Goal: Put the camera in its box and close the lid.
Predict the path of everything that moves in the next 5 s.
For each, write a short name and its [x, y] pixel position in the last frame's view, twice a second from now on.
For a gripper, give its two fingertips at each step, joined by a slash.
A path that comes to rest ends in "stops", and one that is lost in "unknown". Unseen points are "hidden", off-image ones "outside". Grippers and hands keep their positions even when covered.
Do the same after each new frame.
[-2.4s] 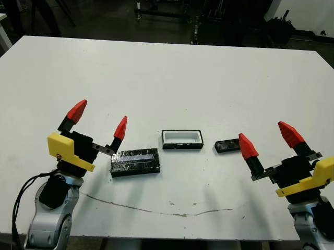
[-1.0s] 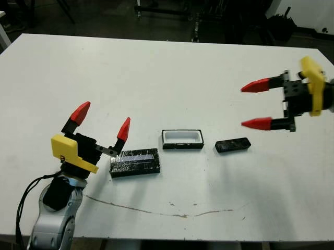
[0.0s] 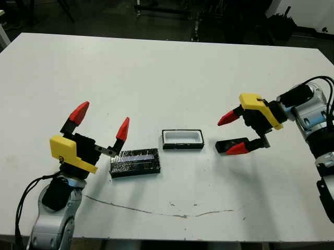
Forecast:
small black camera: [233, 145] [233, 145] [233, 145] [233, 145] [233, 145] [232, 145] [227, 136] [222, 127] [218, 122] [213, 118] [212, 117]
right gripper: [225, 153]/[218, 125] [226, 155]/[220, 129] [226, 158]/[222, 134] [225, 158]/[223, 137] [225, 150]/[223, 138] [225, 147]/[223, 137] [221, 137]/[221, 127] [218, 127]/[219, 117] [218, 109]/[219, 102] [219, 91]/[219, 88] [215, 99]/[221, 92]

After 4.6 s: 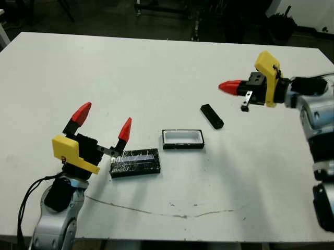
small black camera: [212, 117] [212, 117] [212, 117] [212, 117] [212, 117] [212, 117] [212, 117] [212, 117] [214, 116] [216, 107] [215, 93]
right gripper: [219, 87]/[219, 85] [214, 101]/[221, 94] [210, 115]/[223, 103] [203, 119]/[224, 101] [198, 115]/[222, 101] [197, 116]/[221, 105] [196, 117]/[221, 109] [202, 117]/[219, 112] [208, 116]/[219, 113] [210, 108]/[220, 104] [210, 95]/[220, 89]

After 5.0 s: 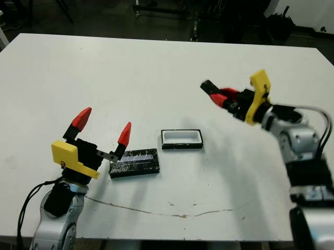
small black camera: [215, 93] [200, 103] [193, 117] [193, 129] [194, 133] [194, 135] [191, 135] [187, 134] stops
left gripper: [91, 107]/[130, 122] [92, 107]/[131, 122] [93, 107]/[132, 122] [93, 108]/[133, 123] [93, 109]/[133, 124] [94, 109]/[133, 124] [94, 110]/[134, 124] [95, 110]/[135, 125] [94, 110]/[135, 125] [96, 111]/[136, 125] [98, 113]/[138, 127]
right gripper: [210, 95]/[220, 89] [197, 107]/[201, 97] [191, 122]/[192, 110] [192, 134]/[191, 122] [193, 138]/[191, 127] [193, 140]/[191, 129] [190, 140]/[188, 129] [186, 140]/[185, 129] stops

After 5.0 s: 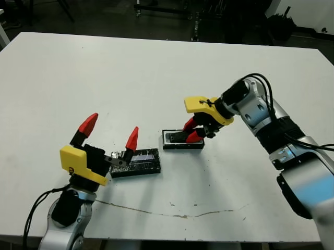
left gripper: [98, 113]/[138, 127] [98, 114]/[138, 127] [98, 115]/[138, 127] [98, 115]/[138, 127] [98, 114]/[138, 127] [98, 114]/[138, 127] [98, 114]/[137, 127] [98, 115]/[138, 128] [98, 115]/[138, 128] [97, 112]/[137, 126] [94, 105]/[136, 122]
right gripper: [185, 142]/[183, 130] [180, 142]/[178, 131] [179, 142]/[177, 131] [188, 119]/[191, 100] [199, 91]/[210, 62] [200, 86]/[214, 60] [190, 106]/[199, 96] [189, 115]/[191, 112] [189, 131]/[190, 129] [203, 128]/[205, 126] [236, 108]/[239, 106]

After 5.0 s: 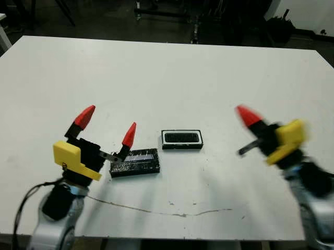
left gripper: [94, 105]/[136, 122] [104, 85]/[132, 122] [128, 114]/[128, 151] [134, 125]/[130, 161] [134, 136]/[134, 171] [132, 139]/[132, 173] [130, 141]/[130, 176] [128, 145]/[130, 177] [127, 148]/[130, 177] [128, 149]/[131, 174] [128, 149]/[132, 171]
right gripper: [236, 108]/[239, 106] [262, 127]/[265, 124] [254, 135]/[257, 133] [254, 135]/[257, 133] [256, 135]/[259, 133] [255, 135]/[258, 133] [255, 135]/[258, 133] [255, 135]/[258, 133] [256, 135]/[259, 133] [258, 135]/[261, 133] [259, 135]/[262, 133]

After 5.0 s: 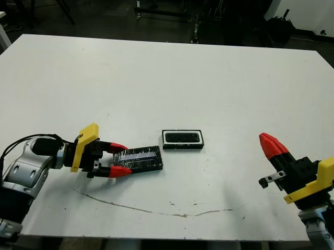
black taped box lid: [137, 160] [142, 130] [150, 124] [154, 131] [156, 136] [169, 135] [178, 137] [186, 138] [186, 139] [185, 140] [183, 140]
left gripper: [128, 149]/[132, 171] [130, 123]/[138, 142] [139, 117]/[148, 135] [142, 124]/[149, 144] [146, 128]/[150, 149] [159, 127]/[164, 148] [169, 128]/[173, 149] [176, 128]/[180, 151] [183, 128]/[185, 152] [189, 129]/[190, 154] [194, 129]/[194, 155]

